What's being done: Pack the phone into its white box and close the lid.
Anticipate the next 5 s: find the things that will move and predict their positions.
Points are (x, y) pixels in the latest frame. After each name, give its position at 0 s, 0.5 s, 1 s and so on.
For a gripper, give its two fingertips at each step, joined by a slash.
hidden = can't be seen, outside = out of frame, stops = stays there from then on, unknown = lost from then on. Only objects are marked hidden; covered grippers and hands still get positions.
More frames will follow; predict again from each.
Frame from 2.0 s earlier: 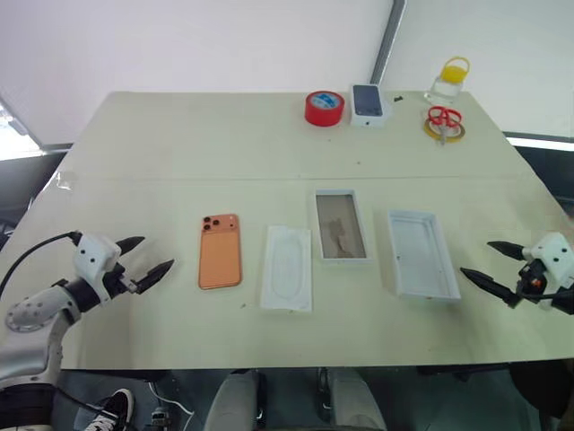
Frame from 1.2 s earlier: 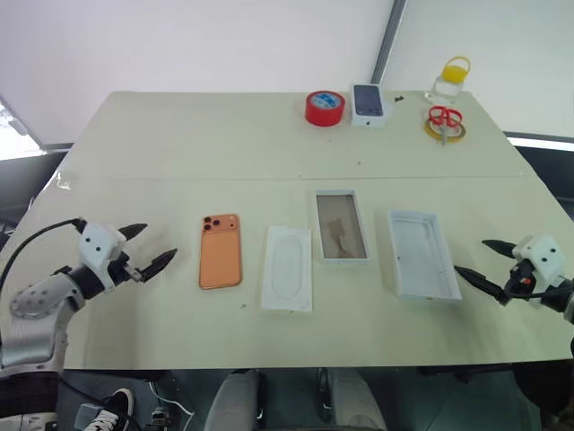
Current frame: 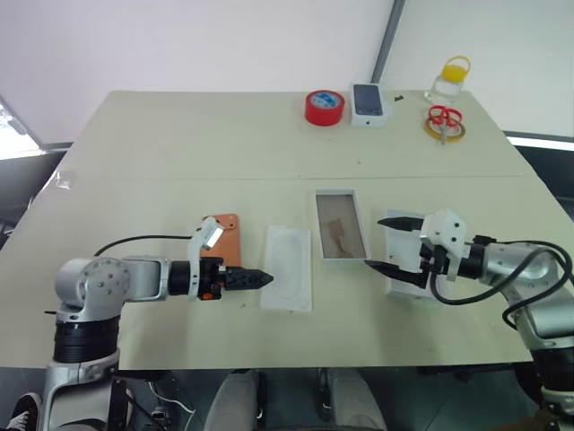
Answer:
white insert tray: (287, 268) (289, 268) (289, 256) (284, 229) (276, 200) (284, 208) (293, 221) (309, 230) (313, 230) (309, 233) (310, 234)
white box base with brown interior: (341, 227) (341, 227) (341, 227) (341, 227) (336, 229) (313, 235) stops
left gripper: (274, 277)/(270, 279) (281, 273)/(277, 274) (275, 259)/(271, 261) (269, 234)/(267, 236) (261, 208)/(259, 210) (268, 215)/(266, 216) (276, 227)/(274, 229) (294, 233)/(292, 235) (298, 233)/(297, 234) (298, 229)/(295, 231) (272, 217)/(276, 222)
right gripper: (377, 222)/(364, 261) (382, 213)/(366, 251) (369, 215)/(356, 254) (340, 229)/(334, 270) (331, 259)/(328, 266) (302, 265)/(301, 274) (331, 233)/(325, 265) (351, 220)/(342, 248) (349, 221)/(339, 248) (347, 217)/(336, 244) (324, 218)/(317, 234)

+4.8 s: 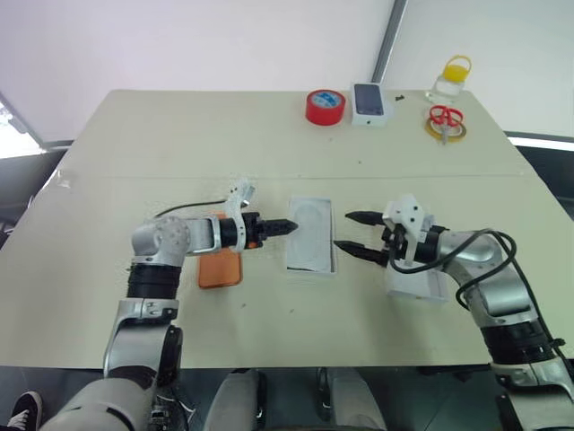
orange phone: (220, 251) (220, 251) (220, 251) (216, 252) (213, 252) (214, 251) (215, 246) (213, 245) (217, 238) (216, 241) (224, 239)
white box lid with phone picture: (417, 256) (417, 256) (417, 256) (412, 254) stops
left gripper: (299, 225)/(295, 228) (240, 207)/(255, 215) (229, 213)/(245, 220) (211, 223)/(219, 227) (202, 243)/(200, 247) (211, 253)/(205, 257) (231, 251)/(223, 256) (230, 248)/(222, 252) (233, 246)/(229, 250) (231, 249)/(228, 251) (239, 248)/(235, 251)
right gripper: (344, 215)/(333, 242) (300, 222)/(300, 224) (309, 245)/(309, 248) (300, 230)/(300, 232) (261, 233)/(261, 236) (240, 249)/(240, 252) (238, 248)/(238, 252) (240, 248)/(240, 251) (242, 247)/(242, 251) (269, 231)/(266, 256) (288, 251)/(287, 267)

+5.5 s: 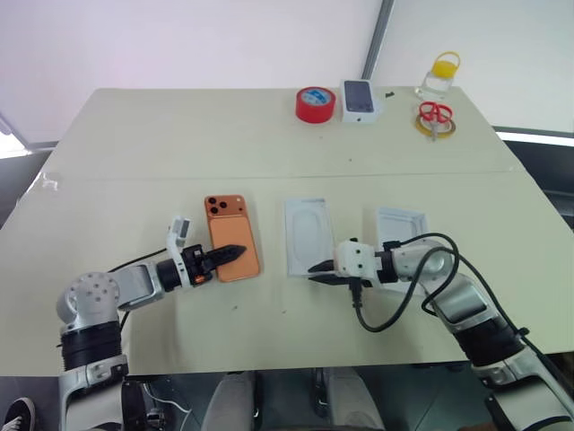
orange phone: (231, 238) (253, 208) (267, 206) (276, 214) (278, 219) (278, 221) (280, 223) (283, 223) (306, 227) (331, 233) (355, 240)
white insert tray: (309, 236) (286, 225) (280, 223) (280, 223) (280, 223) (280, 223) (280, 223) (284, 223) (307, 228) (331, 234) (356, 241)
white box base with brown interior: (309, 238) (286, 227) (281, 224) (281, 224) (281, 224) (281, 224) (281, 224) (284, 225) (307, 229) (332, 235) (357, 242)
white box lid with phone picture: (407, 251) (407, 251) (407, 251) (407, 251) (407, 251) (407, 251) (407, 251) (411, 254) (425, 258) (438, 262) (451, 265)
left gripper: (247, 248)/(243, 251) (268, 218)/(264, 221) (280, 218)/(277, 221) (291, 221)/(283, 224) (293, 217)/(280, 221) (281, 215)/(269, 218) (249, 203)/(242, 207) (236, 202)/(235, 206) (281, 224)/(280, 228) (295, 226)/(294, 229) (309, 229)/(308, 231)
right gripper: (308, 270)/(308, 278) (283, 257)/(283, 261) (300, 240)/(297, 258) (314, 231)/(310, 257) (308, 232)/(303, 258) (304, 231)/(300, 258) (312, 219)/(310, 236) (320, 210)/(320, 213) (329, 223)/(329, 225) (356, 232)/(356, 234) (382, 241)/(382, 243)

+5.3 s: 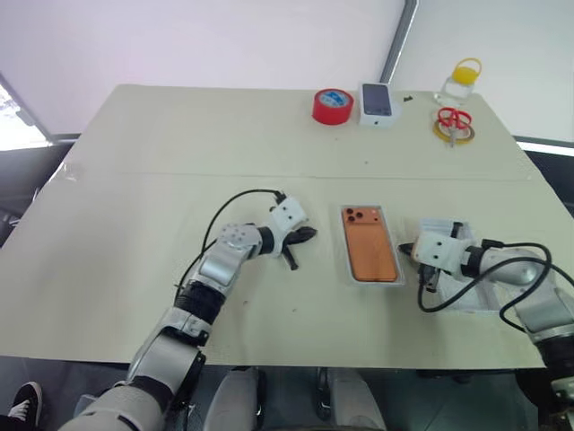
orange phone: (370, 244) (370, 244) (370, 244) (370, 244) (369, 244) (366, 244) (362, 243) (357, 241) (358, 241) (362, 243) (366, 244)
white insert tray: (370, 245) (370, 245) (370, 245) (370, 245) (370, 245) (367, 245) (363, 244) (358, 242) (359, 242) (363, 243) (367, 245)
white box base with brown interior: (371, 246) (370, 246) (370, 246) (370, 246) (370, 246) (367, 247) (363, 245) (358, 243) (359, 244) (363, 245) (367, 246)
white box lid with phone picture: (459, 267) (480, 271) (480, 271) (480, 271) (479, 271) (476, 270) (457, 240) (386, 195) (325, 203) (337, 218) (348, 232)
left gripper: (317, 230)/(317, 233) (278, 217)/(285, 230) (250, 206)/(268, 240) (250, 216)/(263, 257) (257, 226)/(267, 270) (258, 225)/(271, 267) (260, 220)/(274, 261) (267, 218)/(276, 243) (285, 220)/(285, 223) (309, 221)/(309, 224) (333, 222)/(332, 225)
right gripper: (398, 246)/(398, 249) (429, 235)/(417, 247) (443, 231)/(413, 252) (449, 275)/(426, 282) (435, 277)/(430, 279) (445, 271)/(443, 273) (429, 241)/(427, 243) (368, 198)/(366, 200) (317, 202)/(315, 204) (335, 205)/(332, 207) (352, 209)/(350, 210)

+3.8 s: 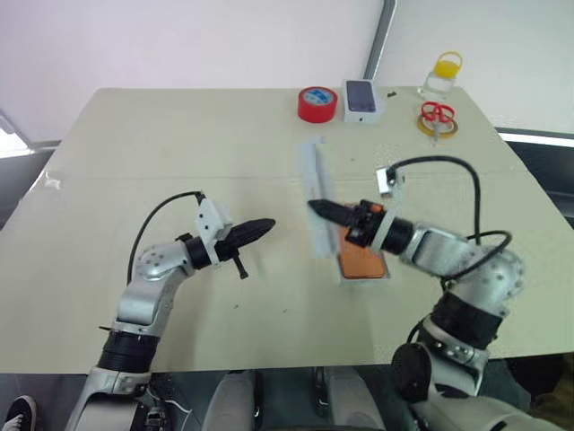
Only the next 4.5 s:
orange phone: (357, 241) (361, 242) (365, 243) (367, 244) (367, 244) (369, 244) hidden hidden hidden hidden
white insert tray: (358, 242) (362, 243) (365, 244) (368, 245) (368, 245) (370, 245) hidden hidden hidden hidden
white box base with brown interior: (358, 243) (362, 244) (365, 245) (368, 246) (368, 246) (370, 246) (370, 246) (370, 246) hidden hidden
white box lid with phone picture: (320, 198) (332, 212) (344, 227) (356, 238) (356, 249) (361, 247) (369, 241) stops
left gripper: (275, 220)/(275, 223) (300, 221)/(299, 224) (324, 222)/(323, 225) (341, 222)/(340, 225) (319, 232)/(318, 235) (329, 238)/(328, 241) (341, 226)/(340, 228) (339, 227)/(338, 230) (345, 221)/(345, 224) (350, 215)/(351, 218)
right gripper: (309, 201)/(308, 203) (327, 204)/(325, 206) (345, 207)/(343, 209) (376, 211)/(374, 213) (383, 222)/(381, 225) (384, 224)/(383, 227) (391, 225)/(391, 229) (384, 231)/(382, 233) (379, 232)/(378, 235) (374, 234)/(373, 237)

